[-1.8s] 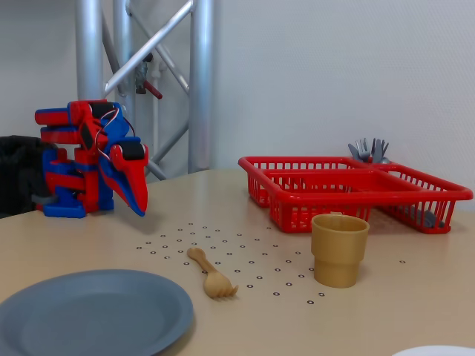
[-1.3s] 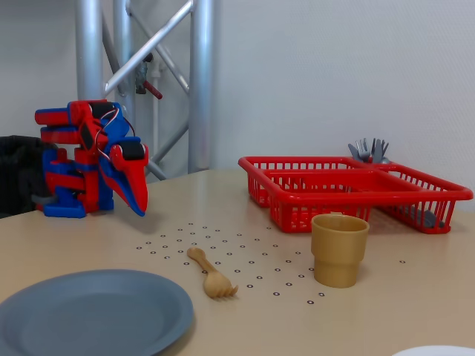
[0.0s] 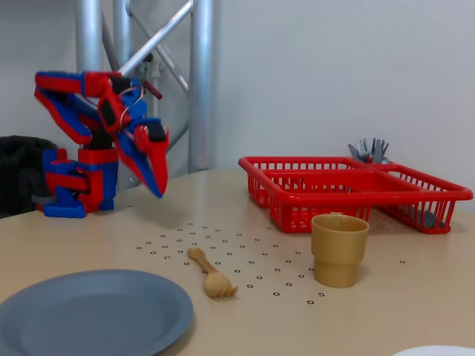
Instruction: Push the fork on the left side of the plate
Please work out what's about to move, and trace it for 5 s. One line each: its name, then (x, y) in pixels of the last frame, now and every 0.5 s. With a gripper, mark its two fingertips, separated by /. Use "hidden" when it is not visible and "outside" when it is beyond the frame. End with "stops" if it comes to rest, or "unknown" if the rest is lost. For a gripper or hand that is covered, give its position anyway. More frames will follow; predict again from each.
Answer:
tan plastic fork: (212, 274) (212, 274) (212, 274) (212, 274) (212, 274) (212, 274) (212, 274) (210, 274) (205, 275) stops
gripper: (168, 200)/(168, 200) (197, 202)/(197, 202) (213, 217)/(213, 217) (211, 227)/(211, 227) (210, 236)/(210, 236) (212, 246)/(212, 246) (212, 250)/(212, 250) (207, 255)/(207, 255) (188, 255)/(188, 255) (173, 258)/(173, 258) (196, 241)/(196, 241)

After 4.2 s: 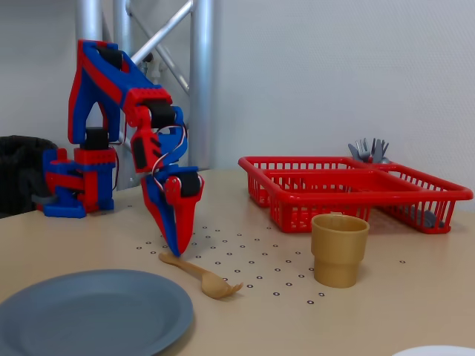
tan plastic fork: (202, 275) (201, 275) (201, 275) (199, 276) (197, 277) (192, 279) (186, 281) (186, 281) (186, 281) (186, 281) (184, 285)
gripper: (183, 255)/(183, 255) (182, 249)/(182, 249) (199, 241)/(199, 241) (194, 251)/(194, 251) (186, 258)/(186, 258) (161, 268)/(161, 268) (164, 274)/(164, 274) (206, 271)/(206, 271) (221, 262)/(221, 262) (230, 266)/(230, 266) (208, 277)/(208, 277)

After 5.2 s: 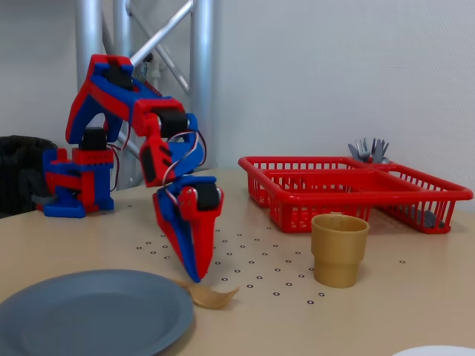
gripper: (202, 276)/(202, 276) (203, 275)/(203, 275) (239, 183)/(239, 183) (197, 169)/(197, 169) (189, 193)/(189, 193) (178, 205)/(178, 205) (171, 209)/(171, 209) (165, 214)/(165, 214) stops

